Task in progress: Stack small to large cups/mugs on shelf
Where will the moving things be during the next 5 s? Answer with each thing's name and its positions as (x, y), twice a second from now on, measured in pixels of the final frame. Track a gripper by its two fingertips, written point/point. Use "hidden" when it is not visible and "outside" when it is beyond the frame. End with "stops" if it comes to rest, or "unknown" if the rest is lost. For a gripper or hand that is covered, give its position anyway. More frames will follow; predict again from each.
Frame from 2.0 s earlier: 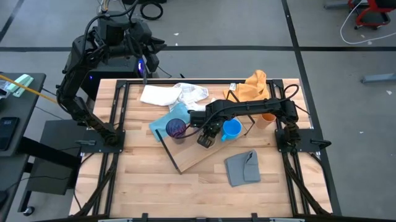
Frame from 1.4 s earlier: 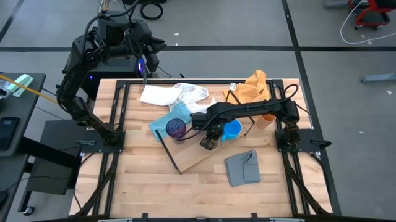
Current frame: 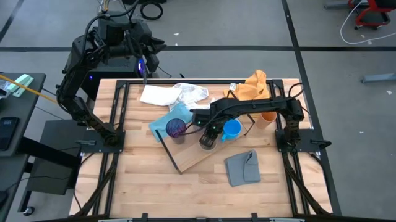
robot's right gripper: (209, 137)/(211, 134) (217, 133)/(219, 130) (252, 124)/(255, 122) (266, 115)/(269, 113) (271, 107)/(274, 106) (272, 110)/(275, 109) (272, 116)/(275, 114) (269, 116)/(272, 115) (266, 110)/(269, 109) (269, 110)/(273, 108) (268, 113)/(271, 112)

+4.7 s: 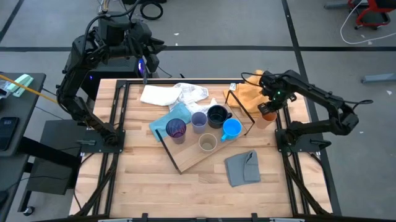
tall orange cup: (265, 119) (261, 110) (257, 102) (241, 107) (205, 132) (192, 144) (194, 147) (196, 150) (199, 151) (198, 151) (196, 142)
robot's right gripper: (270, 112)/(274, 110) (267, 113)/(267, 112) (271, 104)/(271, 104) (252, 98)/(252, 98) (204, 132)/(204, 132) (204, 131)/(204, 131) (199, 134)/(199, 134) (197, 139)/(197, 139) (201, 142)/(201, 142) (196, 141)/(196, 141) (196, 135)/(196, 135)

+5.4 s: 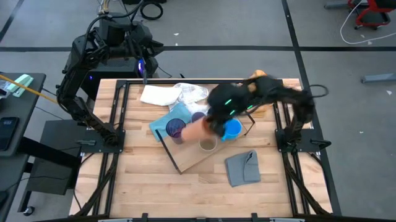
tall orange cup: (198, 129) (217, 85) (218, 81) (218, 76) (219, 74) (219, 76) (218, 77) (218, 76) (218, 75) (216, 77) (213, 80)
robot's left gripper: (163, 45)/(165, 49) (167, 49)/(168, 52) (183, 66)/(184, 70) (196, 70)/(198, 73) (210, 76)/(213, 79) (210, 70)/(215, 75) (211, 71)/(216, 75) (213, 69)/(218, 73) (213, 66)/(218, 68) (213, 69)/(216, 71) (208, 75)/(211, 78)
robot's right gripper: (207, 123)/(207, 123) (227, 84)/(227, 84) (223, 77)/(223, 77) (229, 69)/(229, 69) (229, 70)/(229, 70) (227, 72)/(227, 72) (225, 73)/(225, 73) (226, 72)/(226, 72) (226, 71)/(226, 71) (223, 73)/(223, 73) (218, 78)/(218, 78)

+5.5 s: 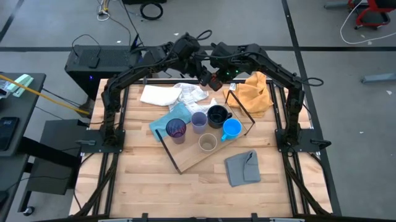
tall orange cup: (211, 83) (210, 82) (209, 84) (208, 104) (204, 127) (199, 150) (196, 157) (192, 153) (190, 150) stops
robot's left gripper: (210, 75)/(211, 76) (211, 74)/(211, 74) (207, 61)/(209, 63) (183, 41)/(185, 43) (159, 26)/(162, 28) (139, 31)/(142, 33) (132, 37)/(135, 39) (123, 34)/(126, 37) stops
robot's right gripper: (218, 78)/(218, 78) (217, 77)/(217, 77) (217, 76)/(217, 76) (216, 105)/(216, 105) (205, 127)/(205, 127) (206, 143)/(206, 143) (199, 151)/(199, 151) (200, 139)/(200, 139) (198, 144)/(198, 144) stops

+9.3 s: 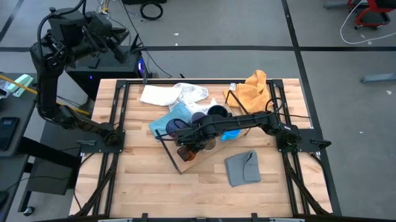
robot's left gripper: (127, 30)/(129, 33) (126, 30)/(129, 33) (126, 30)/(129, 33) (127, 30)/(129, 33) (127, 30)/(129, 33) (126, 30)/(129, 33) (126, 30)/(129, 33) (126, 30)/(129, 33) (131, 32)/(134, 35) (130, 28)/(131, 31) (151, 59)/(150, 62)
robot's right gripper: (193, 149)/(194, 149) (192, 150)/(194, 148) (191, 149)/(194, 147) (191, 150)/(194, 148) (190, 149)/(192, 147) (187, 150)/(191, 146) (188, 145)/(193, 142) (202, 136)/(207, 132) (227, 113)/(227, 113) (266, 89)/(266, 89) (278, 91)/(278, 91)

